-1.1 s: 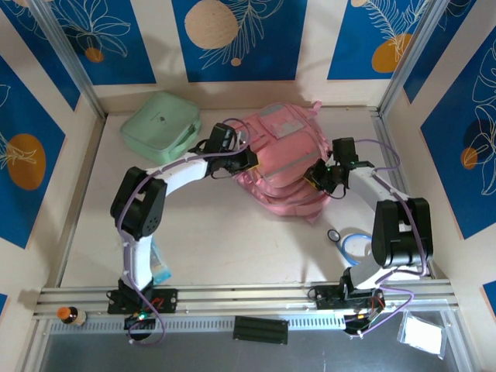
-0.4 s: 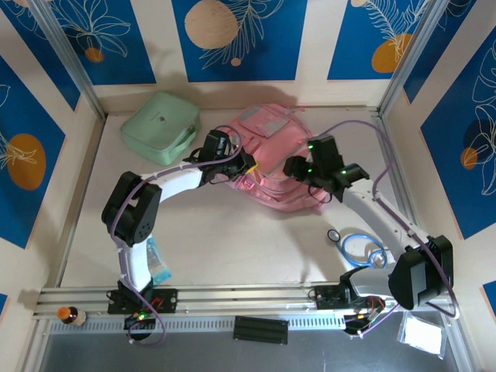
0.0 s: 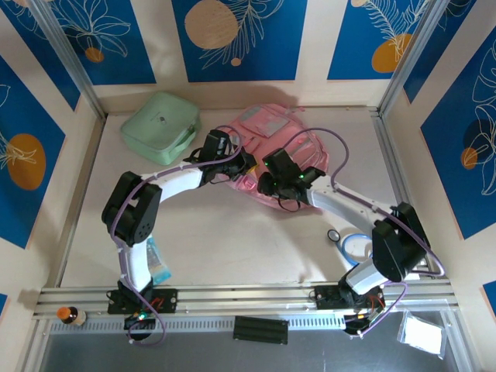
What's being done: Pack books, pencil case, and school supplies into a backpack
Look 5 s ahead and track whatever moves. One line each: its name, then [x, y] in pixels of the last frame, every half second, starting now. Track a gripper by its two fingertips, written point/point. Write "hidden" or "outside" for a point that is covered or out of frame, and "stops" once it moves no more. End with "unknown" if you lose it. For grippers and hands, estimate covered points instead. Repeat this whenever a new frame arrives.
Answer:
pink backpack: [277, 158] [277, 158] [277, 158] [277, 158] [276, 158] [275, 158] [273, 157] [270, 158] [263, 159] [259, 161] [254, 164]
left gripper: [255, 170]/[253, 172] [255, 170]/[253, 172] [255, 169]/[253, 171] [255, 168]/[253, 171] [254, 168]/[251, 170] [251, 166]/[249, 169] [249, 166]/[247, 168] [242, 163]/[239, 166] [231, 162]/[228, 165] [226, 167]/[224, 169] [221, 171]/[219, 173]
right gripper: [259, 186]/[263, 174] [253, 181]/[255, 170] [252, 177]/[253, 174] [272, 185]/[273, 181] [279, 188]/[279, 185] [276, 188]/[277, 185] [278, 187]/[279, 184] [280, 182]/[280, 179] [270, 181]/[270, 178] stops

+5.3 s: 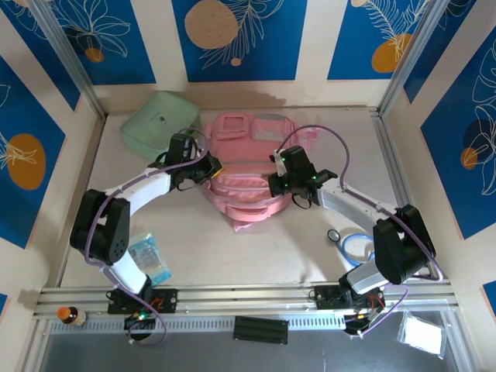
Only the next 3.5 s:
left gripper: [219, 174]/[216, 176] [221, 168]/[215, 175] [220, 161]/[215, 171] [198, 172]/[184, 179] [175, 183]/[152, 187] [158, 191]/[129, 193] [163, 191]/[137, 191] [167, 191]/[144, 190]
right gripper: [270, 184]/[270, 181] [277, 184]/[275, 175] [291, 175]/[289, 163] [305, 182]/[314, 175] [318, 188]/[339, 188] [328, 193]/[359, 197] [327, 190]/[353, 193] [325, 187]/[349, 189]

